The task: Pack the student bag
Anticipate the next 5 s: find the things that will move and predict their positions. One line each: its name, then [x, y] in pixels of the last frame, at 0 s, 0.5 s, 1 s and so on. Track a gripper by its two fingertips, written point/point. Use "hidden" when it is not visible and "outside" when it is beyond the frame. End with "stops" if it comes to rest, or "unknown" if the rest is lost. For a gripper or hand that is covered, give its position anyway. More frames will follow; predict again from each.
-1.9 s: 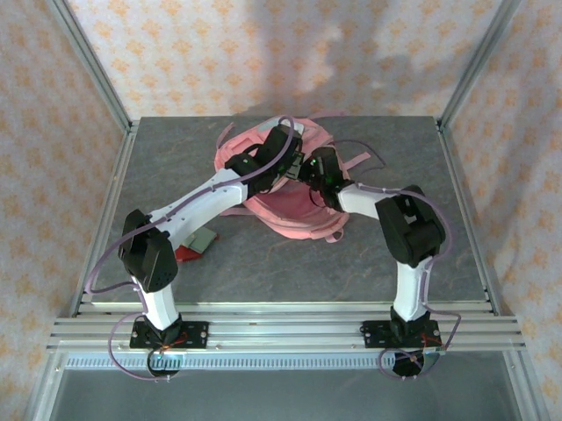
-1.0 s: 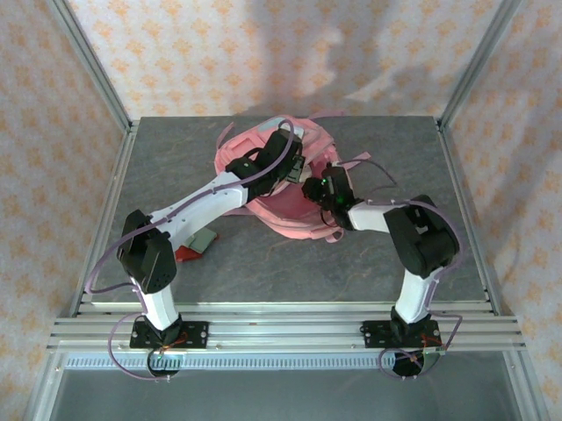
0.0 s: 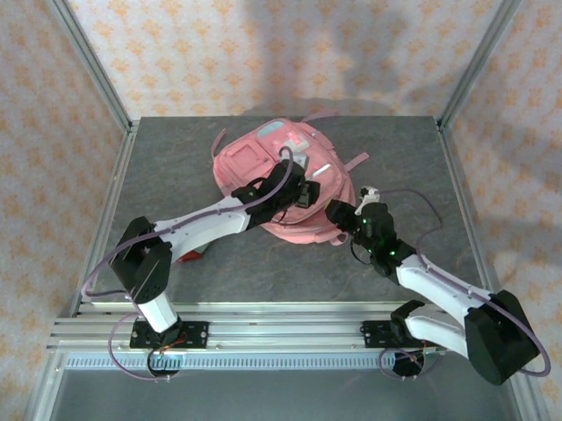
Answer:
pink backpack: [285, 179] [285, 179] [286, 179] [285, 178] [280, 174] [280, 172] [283, 172] [285, 174] [285, 174] [287, 175] [305, 174]
robot's left gripper: [296, 182]/[314, 185] [221, 184]/[241, 177] [231, 184]/[247, 174] [241, 177]/[241, 177] [253, 190]/[253, 190] [257, 189]/[257, 189] [257, 191]/[257, 191] [261, 188]/[261, 188] [260, 191]/[260, 191] [263, 192]/[263, 192] [259, 163]/[259, 163]
robot's right gripper: [329, 202]/[339, 207] [313, 211]/[323, 214] [312, 208]/[322, 212] [317, 209]/[324, 212] [329, 168]/[336, 172] [300, 177]/[311, 180] [270, 212]/[282, 212] [286, 202]/[286, 202] [298, 207]/[298, 207] [327, 206]/[327, 206] [299, 216]/[299, 216]

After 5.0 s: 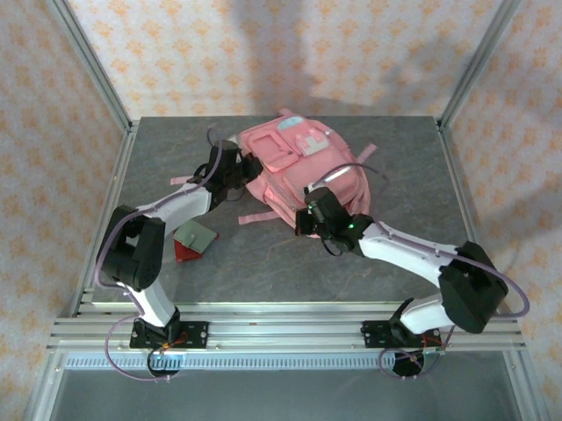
pink backpack: [305, 174] [306, 176] [305, 176] [305, 176] [305, 176] [305, 176] [310, 176] [316, 177] [319, 178] [320, 177] [313, 175]
robot's left gripper: [259, 164]/[259, 163] [253, 185]/[263, 178] [270, 204]/[282, 198] [281, 198]/[281, 198] [281, 197]/[281, 197] [280, 197]/[280, 197] [285, 200]/[285, 200] [270, 195]/[278, 190] [279, 194]/[279, 194] [276, 190]/[276, 190] [273, 187]/[273, 187]
robot's right gripper: [300, 216]/[300, 216] [293, 218]/[293, 218] [292, 219]/[292, 219] [290, 218]/[292, 218] [287, 215]/[292, 216] [288, 216]/[288, 216] [308, 218]/[308, 218] [320, 220]/[320, 220] [336, 225]/[336, 225] [322, 224]/[322, 224] [304, 221]/[304, 221]

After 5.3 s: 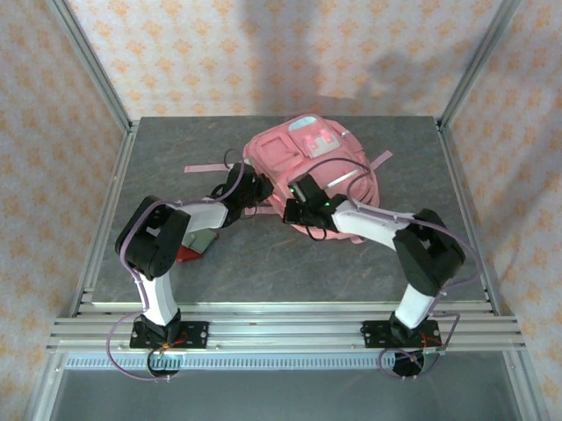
pink backpack: [311, 175] [313, 174] [316, 174] [319, 175] [323, 178] [326, 180] [327, 181] [326, 180] [330, 179] stops
robot's left gripper: [271, 184]/[271, 184] [271, 187]/[271, 187] [267, 185]/[272, 183] [276, 188]/[276, 188] [275, 185]/[275, 185] [266, 179]/[278, 174] [269, 194]/[283, 188] [268, 200]/[282, 193] [275, 196]/[287, 189] [286, 190]/[286, 190] [287, 190]/[287, 190]
robot's right gripper: [290, 213]/[290, 213] [304, 218]/[304, 218] [323, 225]/[323, 225] [296, 212]/[296, 212] [286, 205]/[286, 205] [319, 227]/[319, 227] [328, 229]/[328, 229] [326, 228]/[326, 228] [327, 228]/[327, 228] [323, 226]/[323, 226] [317, 224]/[322, 226]

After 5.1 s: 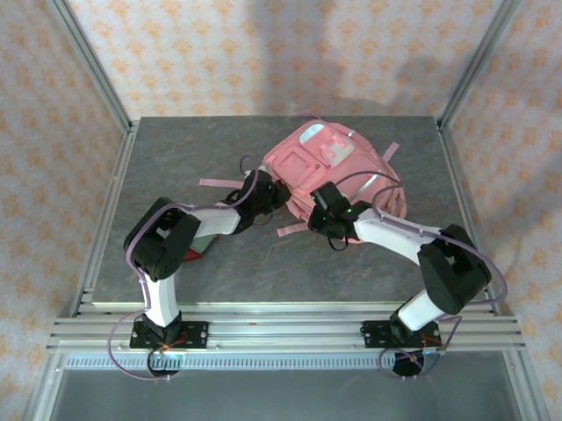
robot's left gripper: [289, 191]/[289, 191] [293, 194]/[293, 194] [293, 194]/[293, 194] [295, 195]/[295, 195] [296, 195]/[296, 195] [294, 193]/[294, 193] [290, 191]/[290, 191] [295, 197]/[295, 197] [295, 196]/[295, 196] [281, 216]/[281, 216] [284, 207]/[288, 205]
robot's right gripper: [315, 222]/[322, 225] [318, 226]/[327, 230] [322, 229]/[333, 234] [322, 223]/[332, 228] [336, 224]/[337, 225] [326, 228]/[326, 228] [322, 229]/[322, 229] [343, 235]/[343, 235] [343, 234]/[348, 236] [337, 223]/[347, 228] [345, 209]/[352, 212]

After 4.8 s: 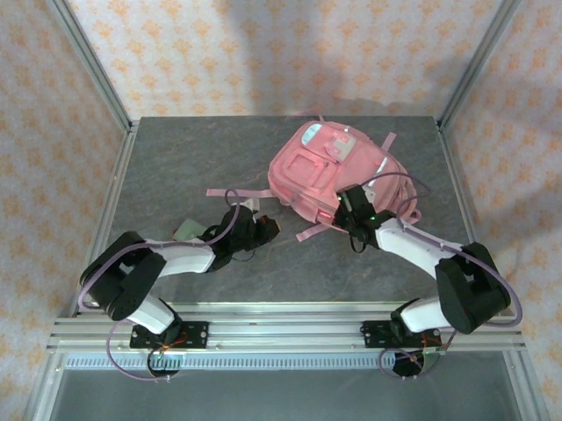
pink backpack: [341, 177] [341, 177] [341, 177] [341, 177] [347, 175] [350, 179] [353, 183] [345, 185] [330, 187] [316, 189] [310, 189]
robot's left gripper: [279, 226]/[279, 226] [296, 184]/[304, 181] [301, 188]/[309, 186] [300, 187]/[309, 185] [299, 179]/[301, 179] [294, 174]/[294, 174] [300, 168]/[308, 165] [315, 176]/[315, 176] [305, 173]/[305, 173] [279, 204]/[279, 204] [292, 202]/[300, 199]
robot's right gripper: [344, 215]/[347, 216] [341, 220]/[348, 224] [340, 222]/[347, 224] [340, 221]/[345, 223] [339, 218]/[339, 218] [321, 217]/[321, 217] [326, 226]/[326, 226] [330, 230]/[330, 230] [308, 229]/[308, 229] [334, 230]/[334, 230] [339, 224]/[339, 224]

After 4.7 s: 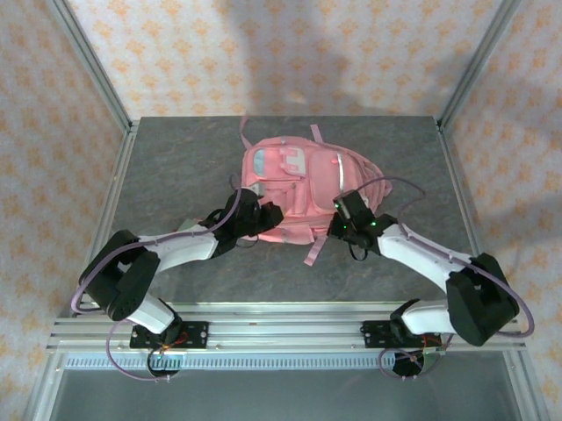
pink backpack: [310, 189] [310, 189] [310, 189] [312, 188] [313, 187] [313, 187] [308, 183] [302, 177] stops
robot's left gripper: [282, 212]/[282, 212] [303, 196]/[313, 192] [319, 184]/[319, 184] [320, 184]/[320, 184] [316, 183]/[316, 183] [297, 180]/[304, 178] [276, 243]/[281, 241] [249, 194]/[257, 189] [269, 221]/[280, 215] [282, 209]/[282, 209] [281, 208]/[281, 208]
robot's right gripper: [339, 226]/[339, 226] [338, 225]/[338, 225] [338, 225]/[338, 225] [320, 227]/[320, 227] [352, 231]/[352, 231] [348, 229]/[348, 229] [343, 230]/[343, 230] [300, 231]/[300, 231] [292, 231]/[292, 231] [293, 230]/[293, 230] [336, 221]/[336, 221]

